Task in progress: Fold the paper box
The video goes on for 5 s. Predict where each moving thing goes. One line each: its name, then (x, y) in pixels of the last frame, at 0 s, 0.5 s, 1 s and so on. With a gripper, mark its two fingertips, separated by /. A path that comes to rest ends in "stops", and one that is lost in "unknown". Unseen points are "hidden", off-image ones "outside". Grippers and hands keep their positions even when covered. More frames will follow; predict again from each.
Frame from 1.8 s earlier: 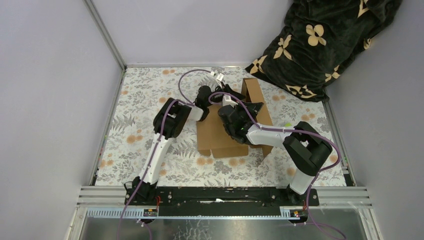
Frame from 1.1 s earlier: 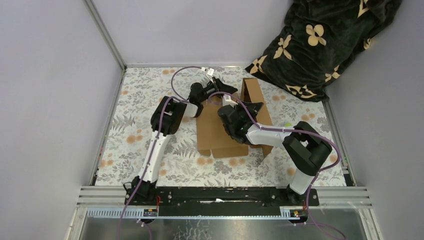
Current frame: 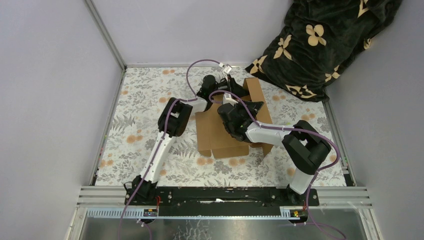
brown cardboard box: (235, 123) (234, 123) (233, 125) (234, 130) (235, 136) (238, 141) (236, 144) (233, 143) (225, 135) (224, 132) (222, 131)
robot's left gripper: (243, 87)/(247, 90) (246, 88)/(246, 89) (238, 92)/(238, 92) (231, 98)/(231, 98) (227, 103)/(227, 103) (222, 108)/(223, 108) (215, 114)/(217, 114) (216, 112)/(218, 113) (217, 102)/(219, 102) (213, 105)/(215, 106) (211, 106)/(213, 107)
robot's right gripper: (262, 103)/(262, 103) (261, 102)/(261, 102) (258, 101)/(258, 101) (257, 103)/(257, 103) (255, 104)/(256, 103) (252, 106)/(254, 104) (247, 108)/(250, 106) (246, 109)/(248, 107) (243, 105)/(250, 101) (241, 118)/(248, 114) (239, 122)/(245, 119)

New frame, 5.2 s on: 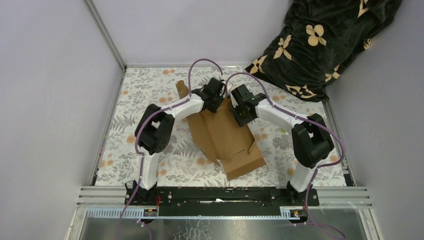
brown cardboard box: (221, 131) (225, 125) (230, 118) (229, 115) (228, 115) (227, 115) stops
robot's left gripper: (211, 106)/(213, 108) (210, 106)/(212, 107) (205, 105)/(207, 106) (194, 108)/(196, 109) stops
robot's right gripper: (240, 125)/(245, 122) (233, 123)/(249, 116) (249, 113)/(264, 112) (265, 120)/(280, 124) (266, 125)/(274, 129) (270, 126)/(277, 130) (267, 127)/(273, 131) (272, 121)/(279, 126) (271, 126)/(277, 130) (265, 123)/(271, 128) (260, 117)/(265, 121)

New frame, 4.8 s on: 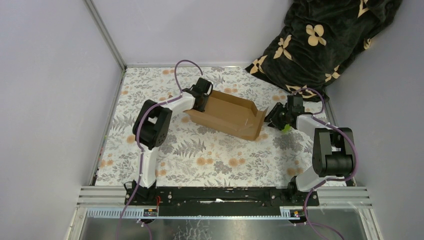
robot's right gripper: (263, 120)/(268, 124) (256, 115)/(261, 119) (248, 111)/(253, 115) (245, 110)/(252, 115) (247, 113)/(255, 119) (247, 111)/(254, 117) (247, 110)/(256, 117) (246, 113)/(255, 118) (245, 115)/(253, 117) (247, 117)/(254, 118) (248, 119)/(253, 119)

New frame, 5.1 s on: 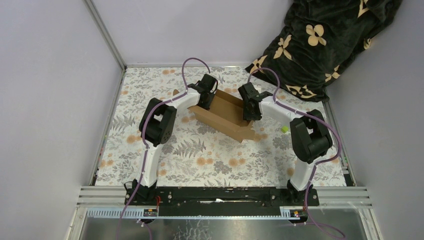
brown cardboard box: (221, 115) (222, 116) (222, 117) (223, 118) (226, 119) (229, 120) (231, 120) (233, 119) (230, 119) stops
robot's left gripper: (203, 107)/(204, 108) (202, 107)/(205, 108) (202, 109)/(206, 110) (203, 112)/(208, 112) (202, 112)/(207, 112) (200, 112)/(205, 112) (195, 106)/(200, 106) (193, 106)/(198, 106) (191, 107)/(197, 107) (173, 104)/(179, 103) (181, 119)/(188, 117)
robot's right gripper: (248, 120)/(253, 120) (249, 121)/(254, 121) (248, 122)/(251, 122) (254, 119)/(254, 119) (247, 116)/(256, 113) (253, 118)/(254, 118) (260, 115)/(261, 115) (263, 114)/(264, 114) (253, 117)/(254, 117) (252, 121)/(254, 122) (254, 120)/(256, 120)

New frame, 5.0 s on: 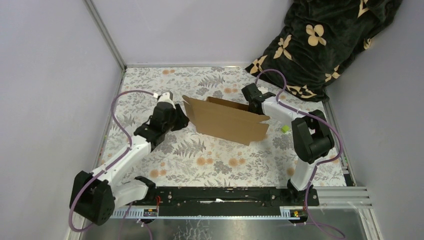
brown cardboard box: (227, 119) (226, 119) (230, 117) (237, 113) (238, 116) (238, 116) (238, 115) (239, 116) (233, 110) (228, 107) (222, 103)
robot's left gripper: (183, 121)/(189, 119) (199, 134)/(204, 133) (204, 121)/(210, 119) (208, 103)/(214, 101) (199, 102)/(204, 100) (196, 103)/(202, 101) (194, 106)/(200, 104) (199, 121)/(205, 119) (197, 126)/(203, 124) (194, 127)/(200, 125) (191, 127)/(197, 125)
robot's right gripper: (255, 120)/(256, 120) (254, 119)/(256, 120) (255, 131)/(261, 132) (248, 136)/(262, 139) (250, 126)/(266, 127) (250, 127)/(265, 126) (252, 120)/(267, 118) (257, 115)/(262, 114) (257, 116)/(257, 117) (232, 123)/(242, 129) (230, 92)/(246, 85)

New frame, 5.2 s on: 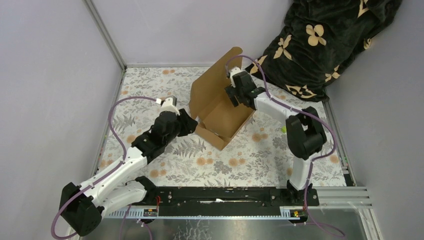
brown cardboard box: (221, 101) (223, 101) (223, 101) (222, 96) (221, 87) (223, 83) stops
robot's left gripper: (191, 124)/(198, 123) (190, 124)/(197, 123) (187, 123)/(195, 122) (188, 123)/(195, 122) (187, 124)/(195, 122) (185, 123)/(192, 121) (186, 122)/(194, 121) (186, 122)/(194, 121) (186, 123)/(194, 122) (186, 124)/(194, 122) (170, 113)/(178, 108)
robot's right gripper: (237, 99)/(251, 91) (242, 93)/(255, 86) (241, 97)/(249, 92) (244, 96)/(249, 94) (249, 95)/(251, 93) (250, 95)/(252, 94) (251, 105)/(258, 101) (243, 101)/(254, 97) (244, 96)/(252, 94) (250, 93)/(251, 92) (248, 100)/(259, 98)

